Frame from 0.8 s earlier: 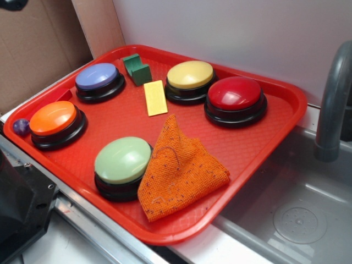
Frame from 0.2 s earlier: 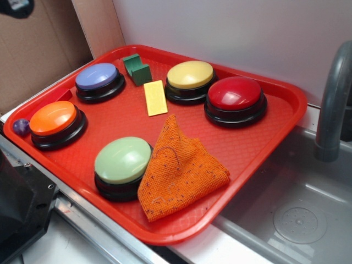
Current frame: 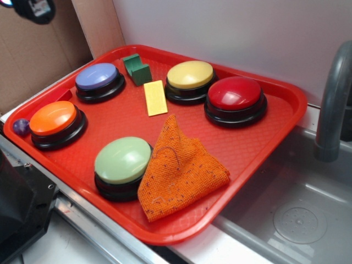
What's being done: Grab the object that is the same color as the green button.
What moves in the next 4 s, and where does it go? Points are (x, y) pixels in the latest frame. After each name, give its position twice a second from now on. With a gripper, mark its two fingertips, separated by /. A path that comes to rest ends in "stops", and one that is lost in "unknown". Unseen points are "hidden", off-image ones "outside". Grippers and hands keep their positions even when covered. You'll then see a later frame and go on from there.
green notched block: (137, 69) (137, 69) (137, 69) (136, 70) (136, 70) (133, 70) (127, 70) (112, 45) (96, 12)
robot's right gripper: (18, 8)/(46, 20) (55, 20)/(79, 28) (91, 40)/(115, 50) (121, 55)/(144, 66) (131, 67)/(152, 79) (137, 72)/(149, 80) (136, 71)/(145, 77) (121, 43)/(131, 48) (109, 11)/(119, 14)

